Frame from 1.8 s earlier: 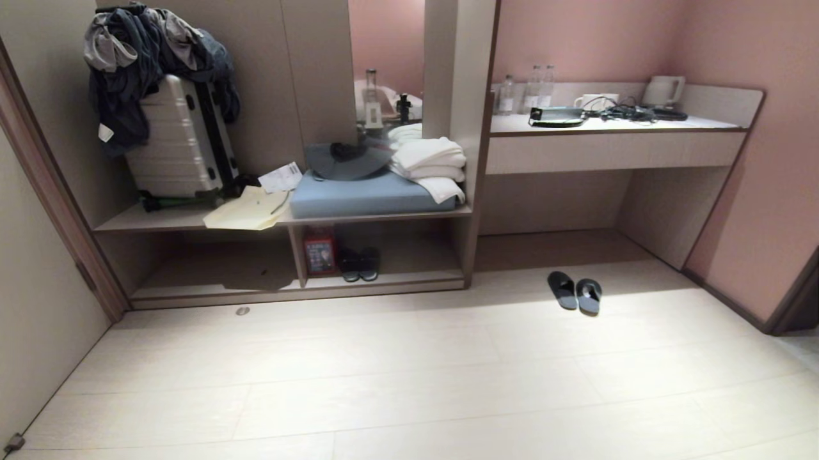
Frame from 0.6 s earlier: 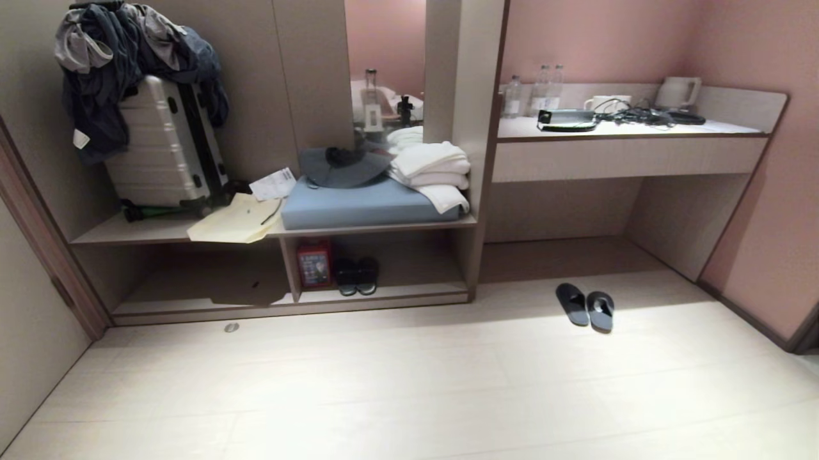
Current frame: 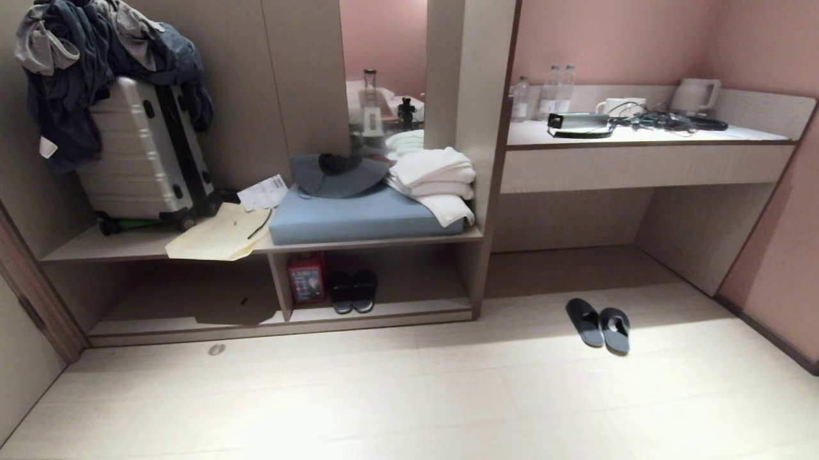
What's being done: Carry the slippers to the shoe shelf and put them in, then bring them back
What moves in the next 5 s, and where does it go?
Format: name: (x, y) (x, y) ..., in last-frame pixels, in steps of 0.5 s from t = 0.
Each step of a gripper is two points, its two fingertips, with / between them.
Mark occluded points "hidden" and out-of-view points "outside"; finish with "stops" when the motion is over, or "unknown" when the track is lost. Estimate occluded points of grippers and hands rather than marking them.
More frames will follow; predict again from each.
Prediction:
dark gray slipper: (584, 321) (597, 339) (613, 361) (629, 383) (644, 404) (636, 403) (612, 405) (588, 407) (561, 410) (533, 412) (506, 412)
dark gray slipper with white tag: (614, 330) (630, 349) (648, 372) (666, 395) (683, 417) (677, 414) (653, 418) (628, 422) (601, 425) (573, 428) (545, 430)

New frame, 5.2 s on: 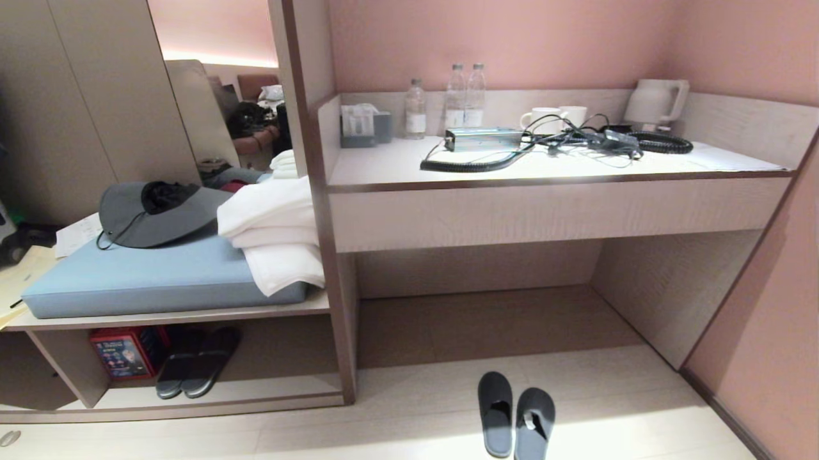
dark gray slipper: (495, 413) (495, 412) (496, 398) (497, 378) (498, 359) (501, 339) (505, 320) (509, 302) (515, 284) (523, 264) (533, 245)
dark gray slipper with white tag: (534, 431) (534, 430) (534, 415) (535, 395) (537, 376) (539, 357) (544, 339) (549, 321) (557, 303) (567, 285) (578, 269)

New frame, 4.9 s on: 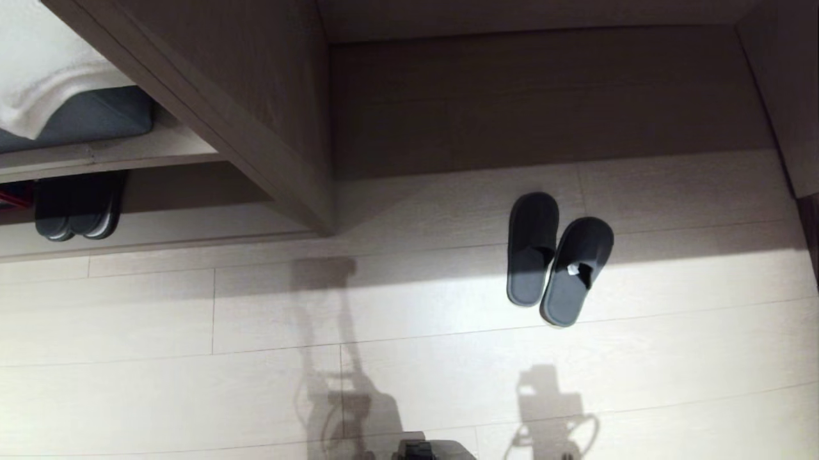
dark gray slipper: (531, 248) (542, 229) (558, 208) (578, 186) (589, 175) (594, 171) stops
dark gray slipper with white tag: (576, 271) (591, 253) (609, 235) (633, 217) (645, 209) (650, 206) (650, 206) (650, 206) (651, 205) (653, 203) (654, 199)
robot's right gripper: outside outside outside outside outside (745, 279)/(747, 279) (659, 219)/(688, 222) (623, 222)/(675, 225) (604, 208)/(661, 211) (591, 192)/(649, 195) (583, 185)/(640, 188)

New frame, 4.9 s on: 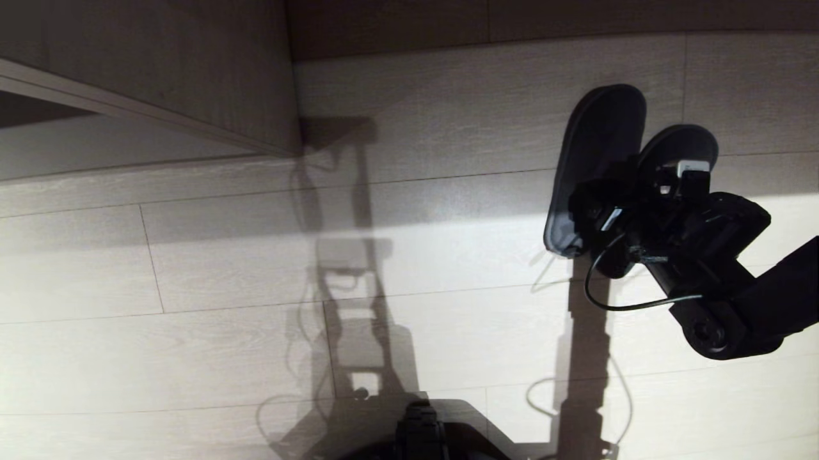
dark gray slipper: (594, 170) (590, 165) (584, 172) (628, 177) (673, 182) (772, 208) hidden hidden (806, 418) (789, 413) (783, 416)
dark gray slipper with white tag: (655, 201) (649, 192) (646, 189) (694, 194) (742, 198) hidden hidden hidden hidden hidden hidden
robot's right gripper: (584, 186)/(642, 189) (598, 180)/(625, 181) (611, 184)/(613, 184) (632, 184)/(634, 184) (687, 190)/(689, 190) (797, 209)/(799, 209) outside outside outside outside outside

